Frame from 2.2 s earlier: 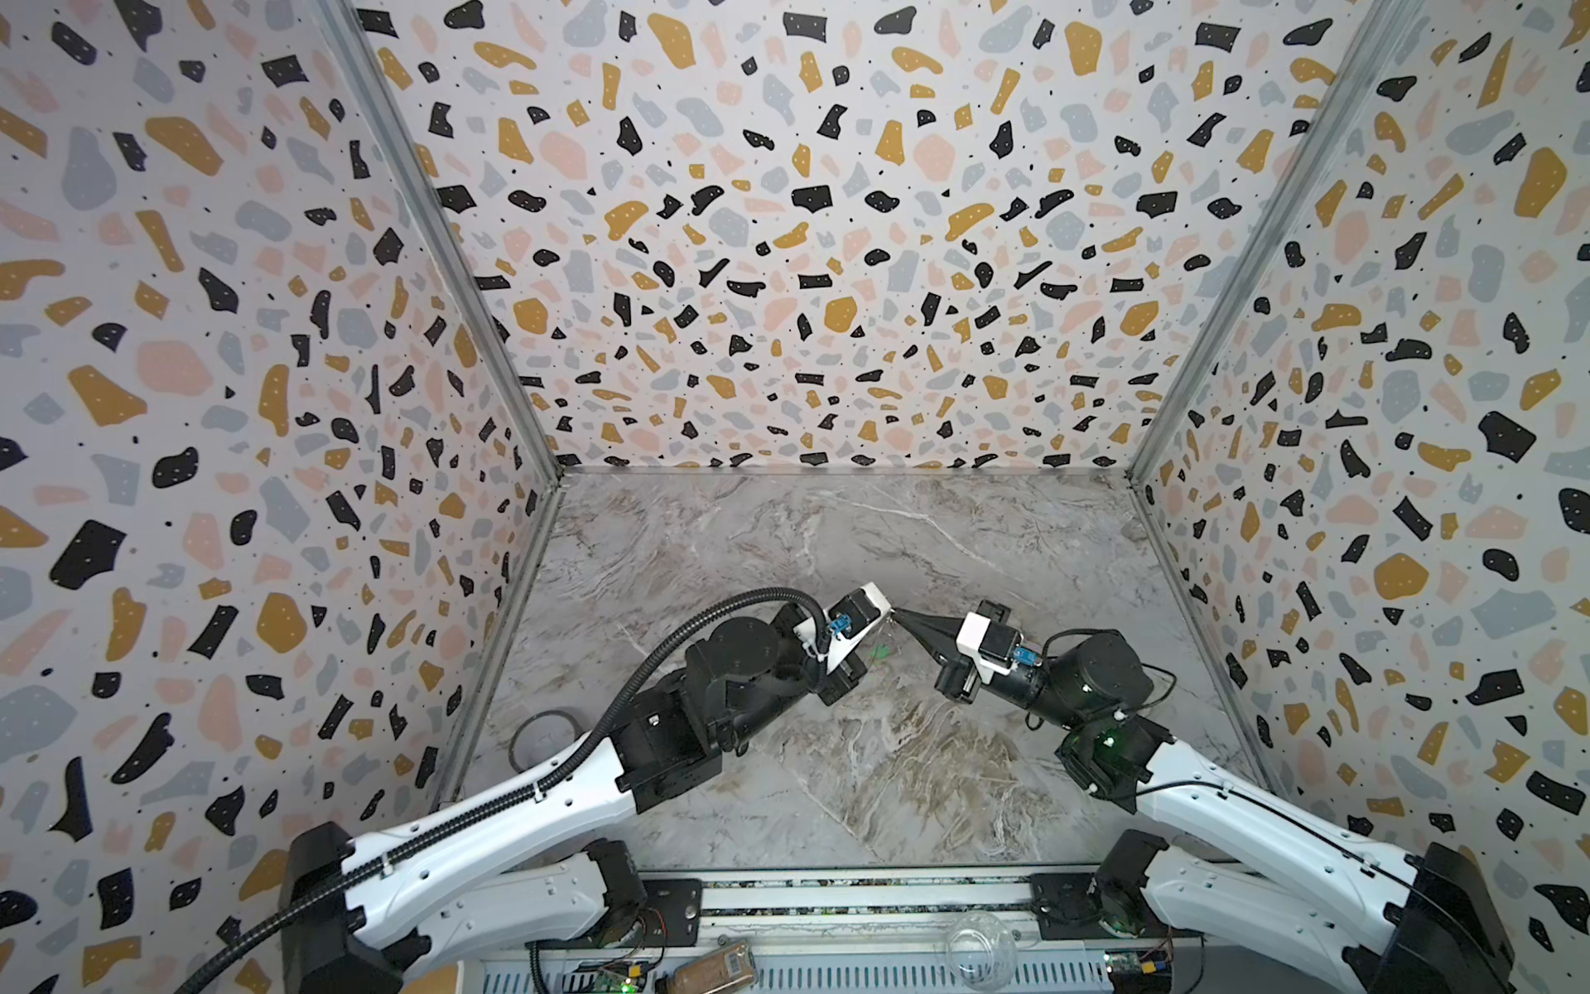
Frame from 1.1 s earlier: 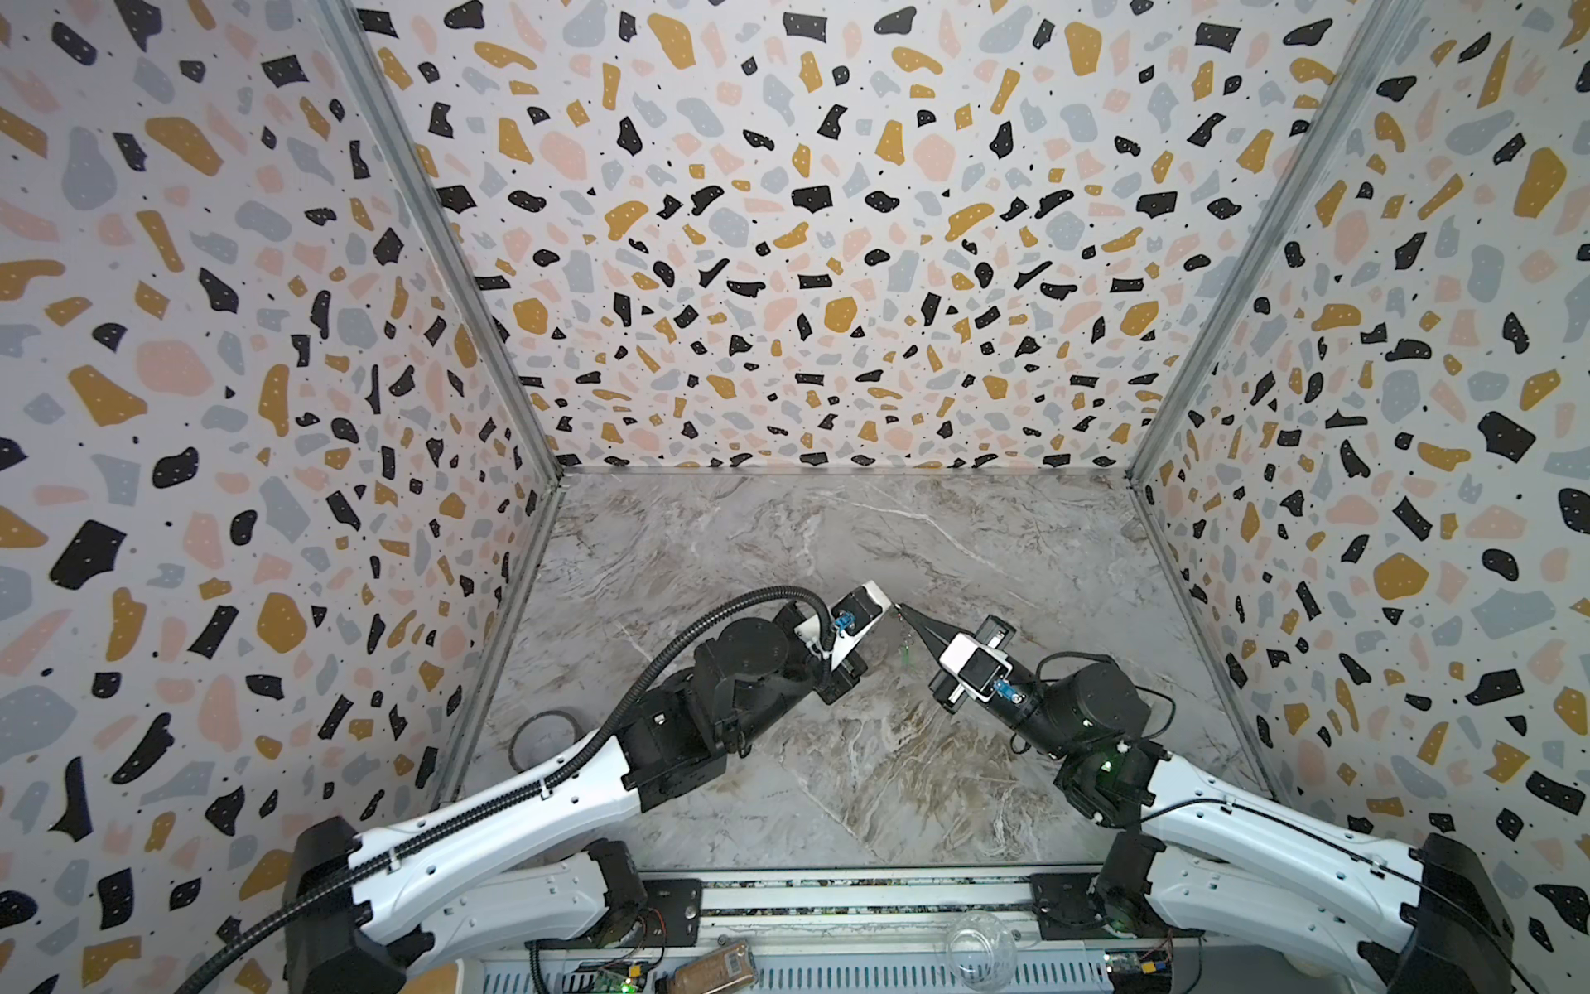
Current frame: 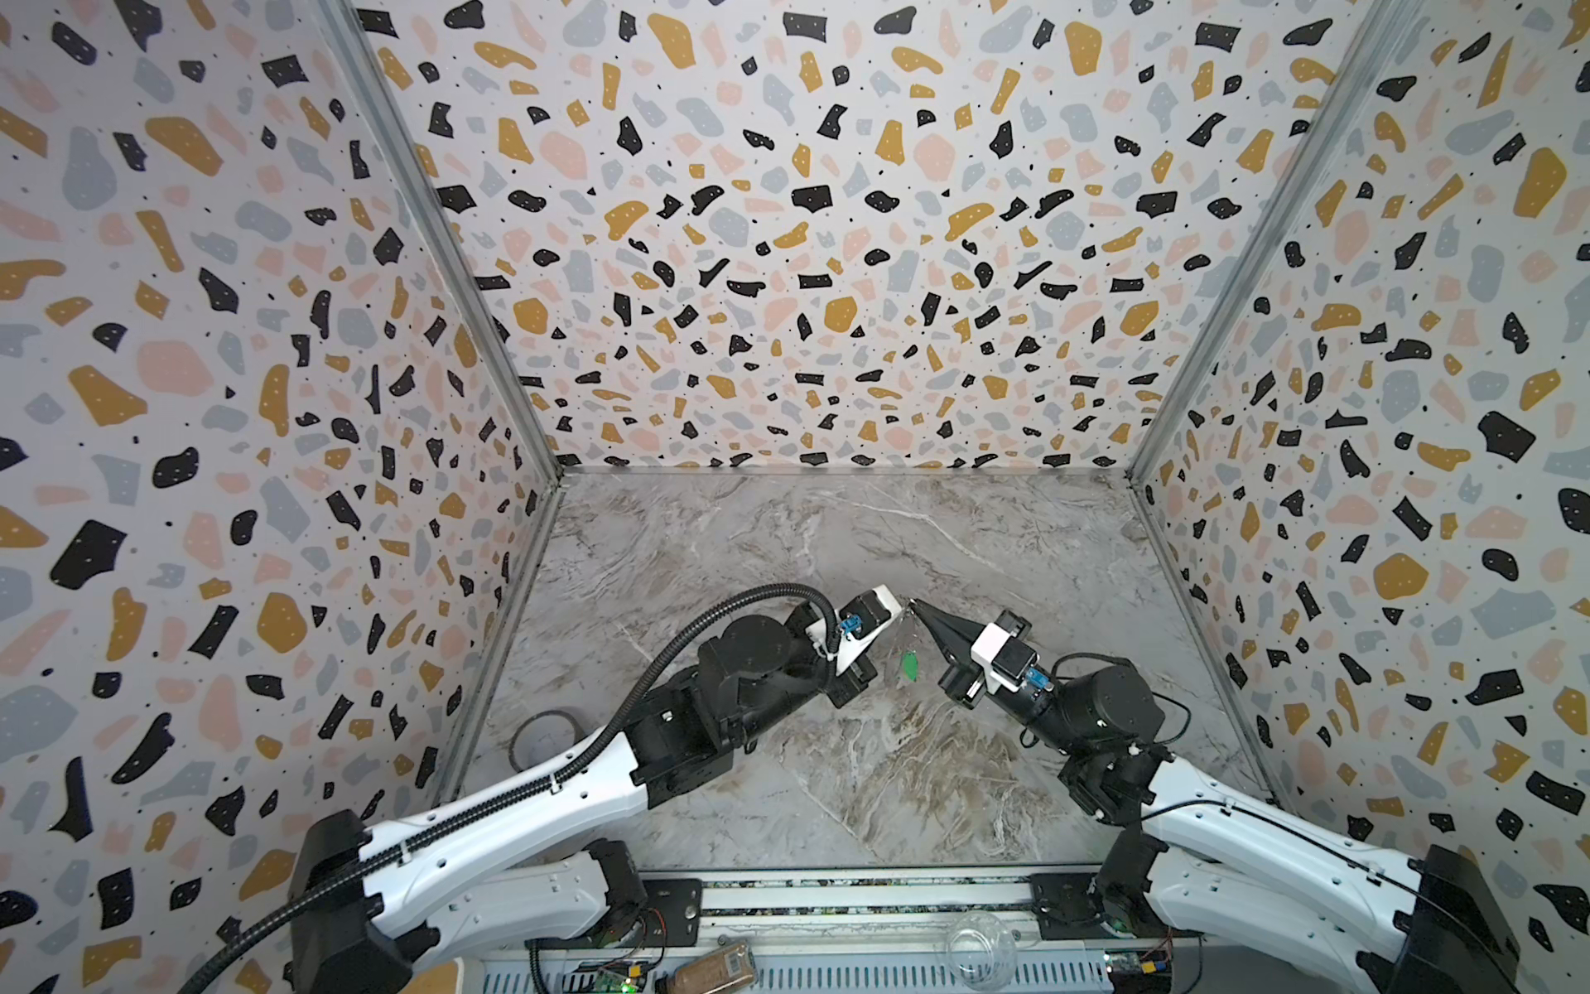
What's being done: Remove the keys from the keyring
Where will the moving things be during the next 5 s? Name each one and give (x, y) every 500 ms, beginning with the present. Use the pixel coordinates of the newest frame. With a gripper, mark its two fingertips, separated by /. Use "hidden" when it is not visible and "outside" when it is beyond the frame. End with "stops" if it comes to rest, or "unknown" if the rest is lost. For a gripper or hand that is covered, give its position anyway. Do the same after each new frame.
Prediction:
robot's left gripper: (887, 609)/(888, 611) (888, 609)/(889, 611) (887, 610)/(888, 611) (891, 607)/(892, 609) (892, 607)/(893, 608) (886, 601)/(887, 602) (883, 598)/(884, 599) (888, 590)/(888, 591) (892, 586)/(892, 588) stops

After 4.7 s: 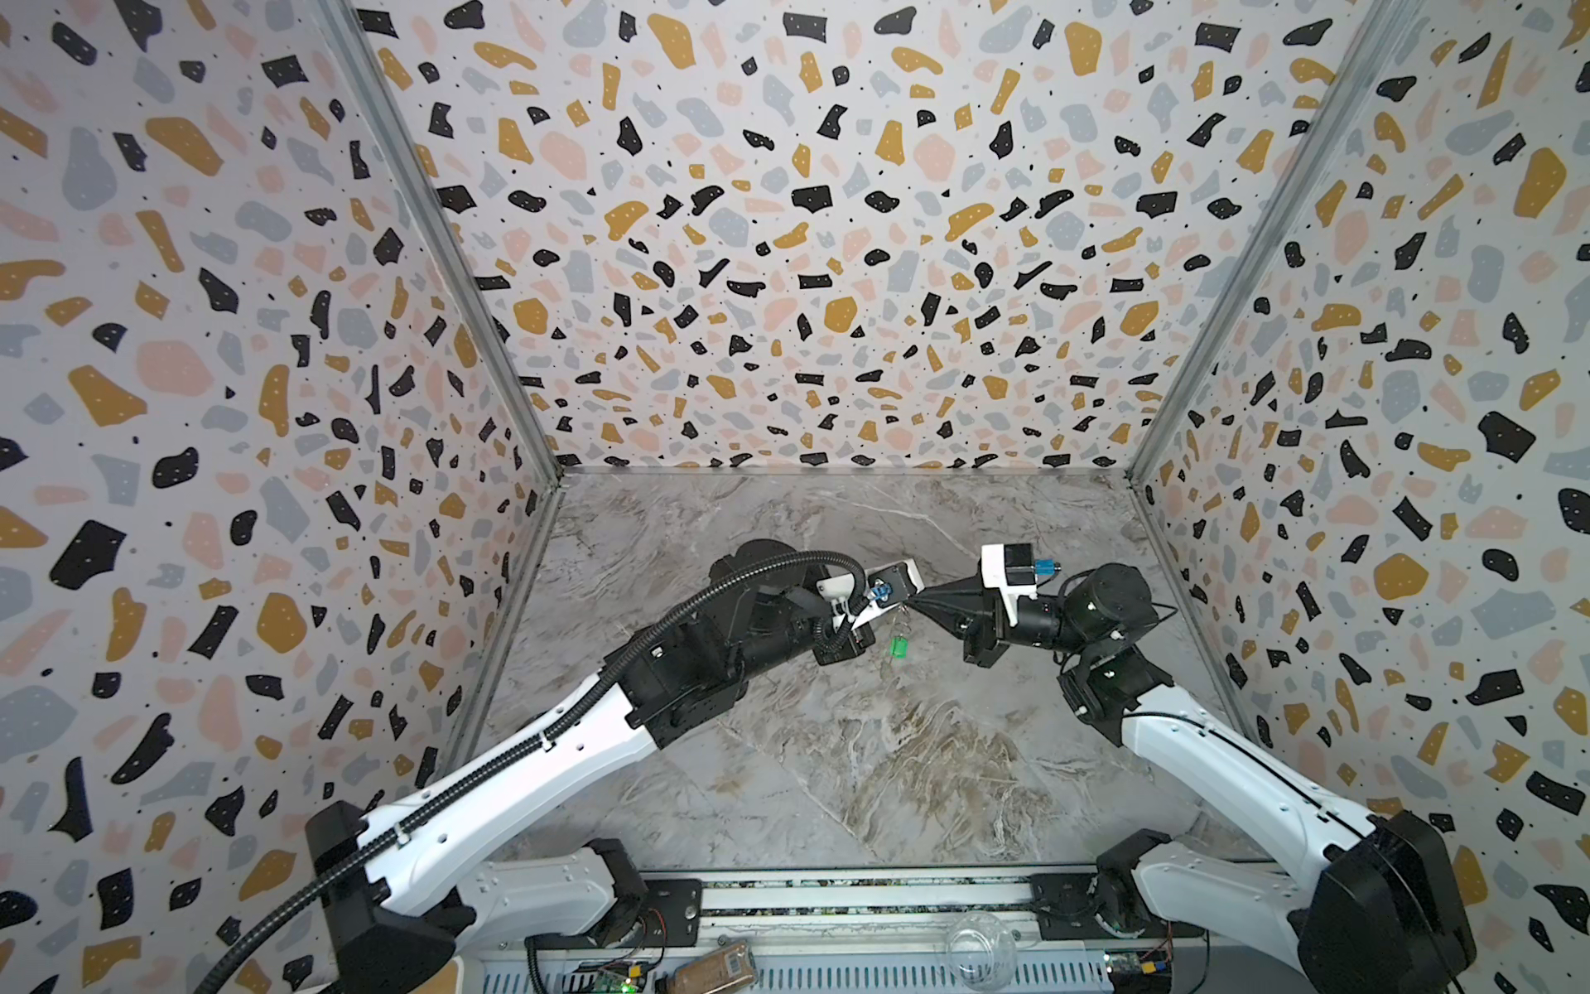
large flat metal keyring: (899, 616) (894, 611) hidden hidden hidden hidden hidden hidden hidden hidden (927, 596)
robot's left gripper: (888, 582)/(889, 583) (885, 566)/(886, 568) (888, 536)/(889, 537) (894, 544)/(895, 545) (896, 555)/(897, 557) (898, 565)/(899, 566) stops
robot's right gripper: (904, 597)/(904, 597) (918, 606)/(928, 567) (914, 645)/(922, 601) (876, 650)/(891, 610) (887, 600)/(908, 576) (892, 590)/(912, 573) (904, 577)/(921, 565) (908, 574)/(923, 564) (917, 566)/(928, 559) stops

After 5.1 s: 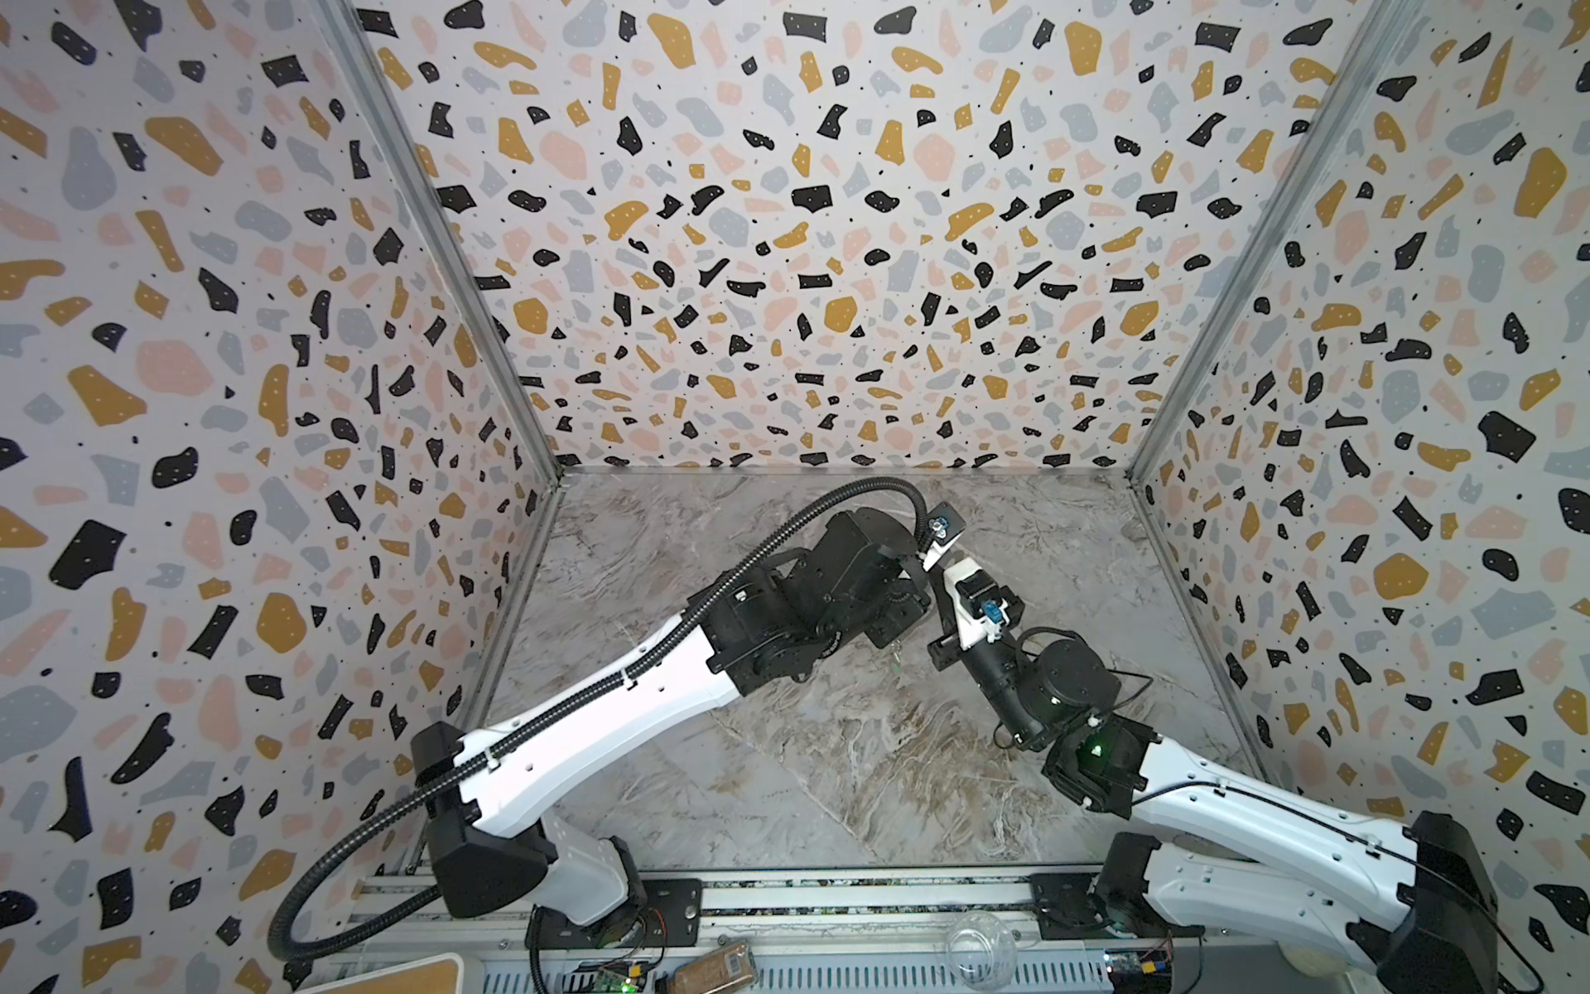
green-headed key: hidden (892, 666) (887, 668) (885, 668) (882, 671) (880, 674) (889, 690) (892, 704) (923, 687) (956, 694) (956, 697)
blue-headed key: hidden hidden (907, 569) (909, 569) (909, 569) (902, 581) (899, 629) (929, 661) stops
large flat metal keyring: (927, 596) (922, 599) (919, 599) (921, 599) (920, 601) (916, 603) (915, 604) (916, 614) (954, 608) (993, 629) (1002, 648)
robot's left gripper: (905, 566)/(906, 567) (899, 571)/(900, 572) (900, 573)/(902, 574) (900, 576)/(901, 577) (902, 578)/(904, 579) (876, 552)/(899, 573) (869, 557)/(888, 589) (869, 579)/(886, 608) (877, 602)/(894, 627) (869, 609)/(888, 631) (863, 615)/(882, 638)
robot's right gripper: (928, 564)/(928, 564) (923, 573)/(923, 573) (923, 575)/(923, 575) (921, 578)/(921, 578) (922, 580)/(923, 580) (920, 577)/(920, 577) (921, 576)/(921, 576) (931, 574)/(931, 574) (966, 562)/(966, 562) (1006, 604)/(1006, 604) (1025, 625)/(1025, 625)

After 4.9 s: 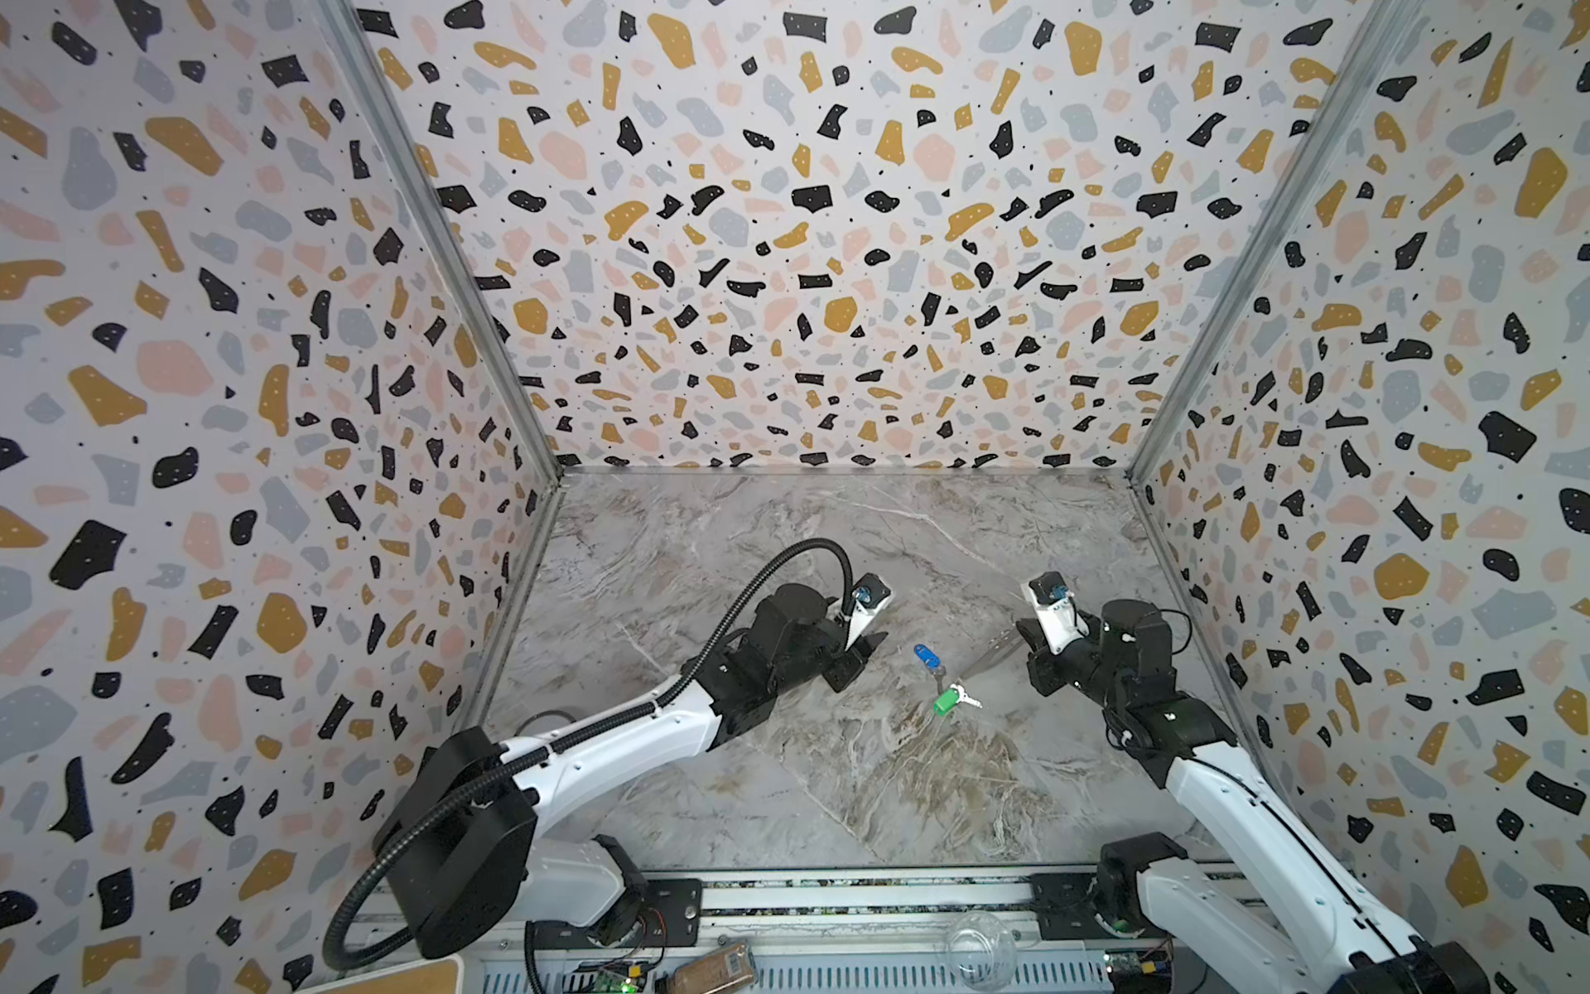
robot's right gripper: (1020, 624)/(1020, 624) (1031, 609)/(1031, 609) (1018, 592)/(1018, 592) (1007, 569)/(1027, 562) (962, 606)/(993, 596) (954, 679)/(985, 679) (931, 683)/(961, 679) (974, 622)/(994, 601) (987, 648)/(996, 631) (987, 658)/(994, 642) (981, 660)/(987, 646)

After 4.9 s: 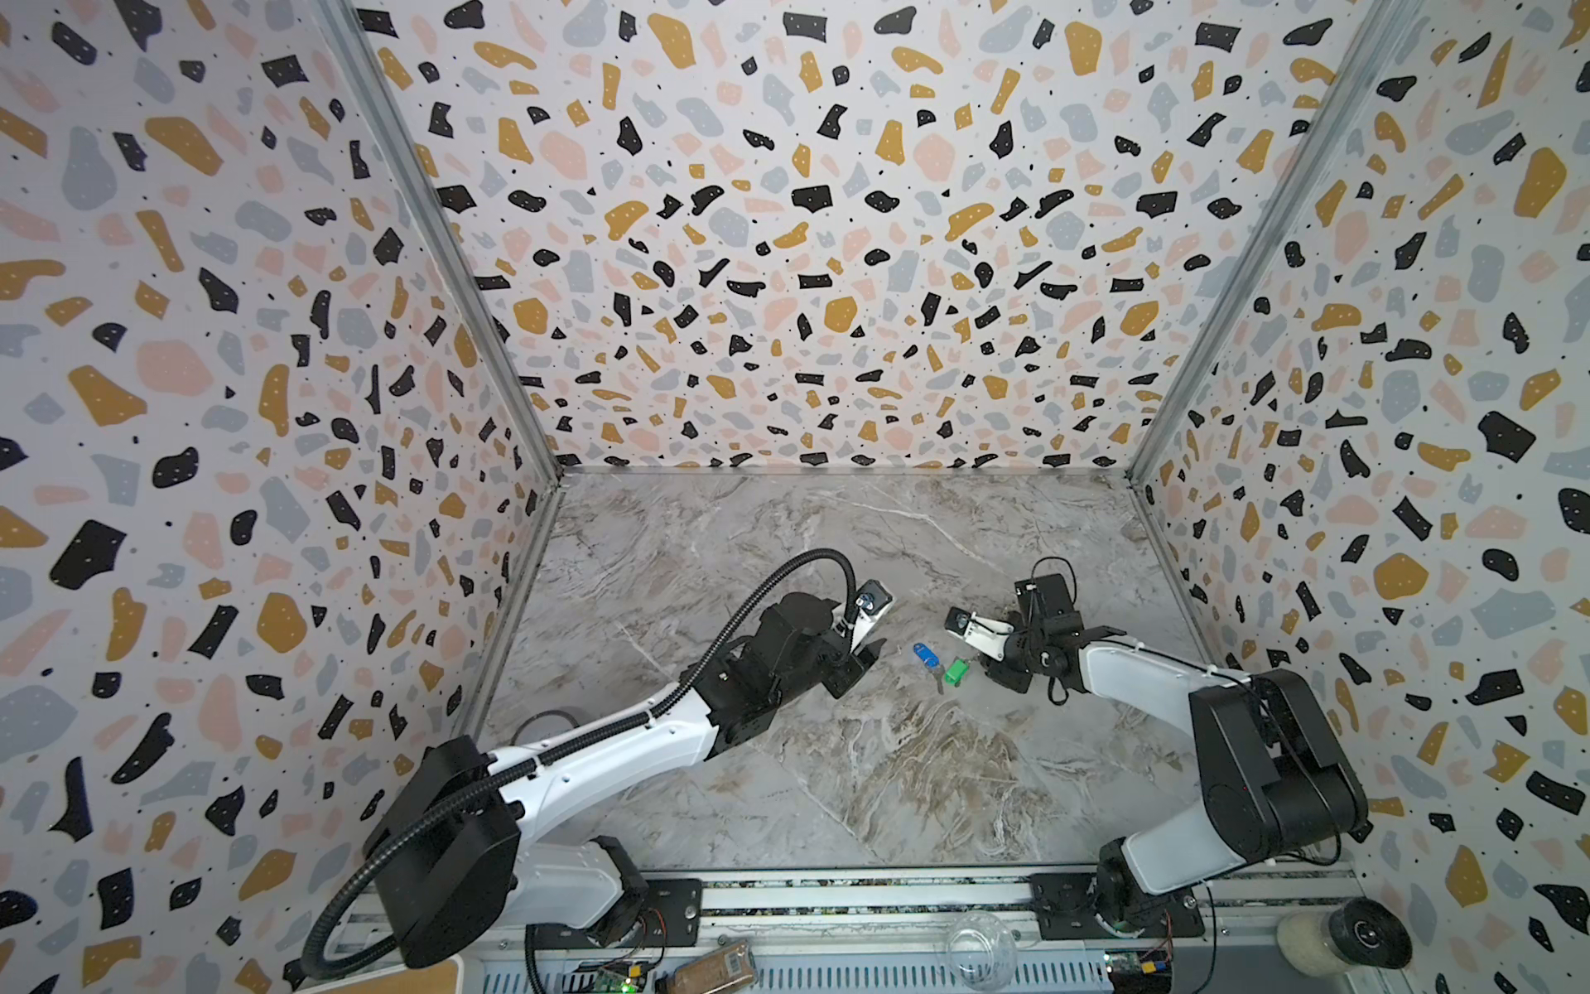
green-headed key: (957, 673) (958, 671) (959, 669) (949, 653) (919, 635) (909, 640) (914, 654) (920, 657) (924, 663) hidden hidden
large flat metal keyring: (1004, 651) (1001, 649) (999, 647) (965, 646) (917, 652) (911, 660) (914, 670) stops
robot's left gripper: (856, 612)/(881, 641) (856, 612)/(880, 641) (855, 612)/(880, 640) (862, 603)/(887, 632) (857, 581)/(885, 614) (869, 599)/(894, 632) (881, 617)/(895, 640) (908, 625)/(916, 638) (917, 635)/(923, 647) stops
robot's right gripper: (981, 660)/(988, 645) (981, 664)/(983, 658) (981, 657)/(981, 656) (963, 642)/(963, 641) (933, 628)/(933, 628) (926, 627)/(926, 626) (931, 630)/(931, 629) (929, 635)/(929, 634) (930, 638)/(930, 638) (927, 648)/(927, 647) (926, 654)/(924, 623)

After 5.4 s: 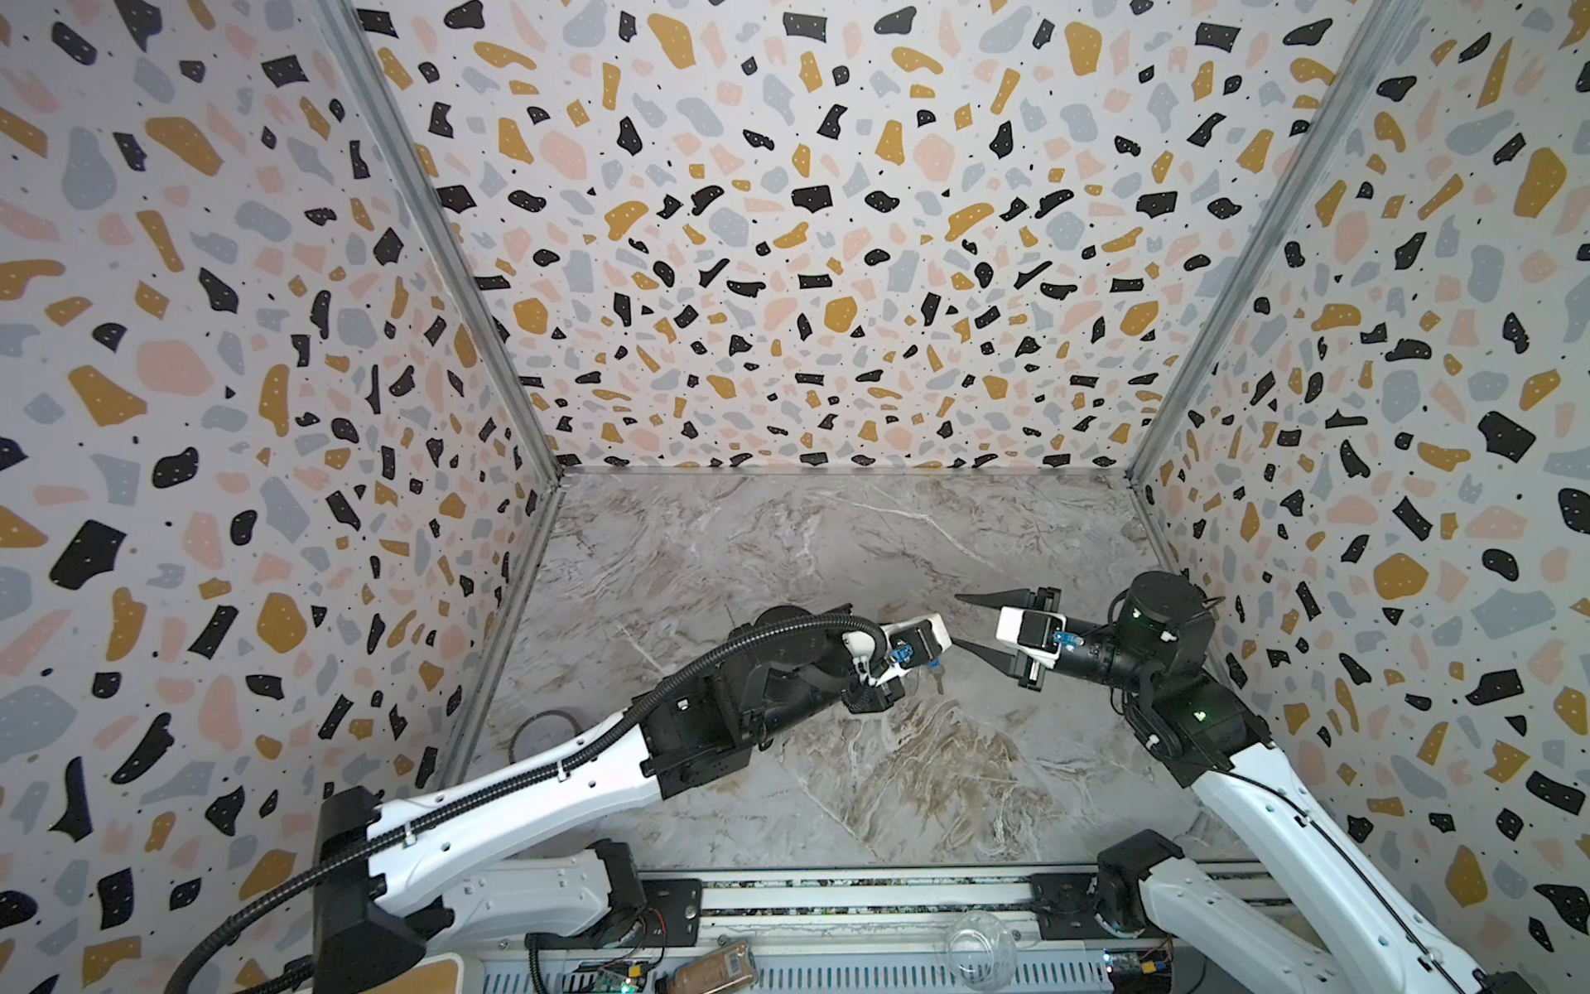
robot's left gripper: (922, 624)/(922, 624) (923, 624)/(923, 624) (923, 627)/(923, 628) (925, 630)/(925, 630) (925, 632)/(926, 632) (916, 608)/(926, 629) (889, 605)/(902, 626) (901, 621)/(912, 642) (909, 631)/(913, 640) (914, 638)/(915, 639) (926, 627)/(927, 627)
robot's right gripper: (947, 637)/(956, 599) (945, 640)/(949, 617) (935, 641)/(937, 626) (934, 632)/(934, 628) (932, 631)/(933, 624) (932, 629)/(932, 629) (925, 635)/(925, 635) (923, 638)/(923, 638) (924, 640)/(924, 640) (924, 640)/(924, 639) (949, 622)/(958, 589)

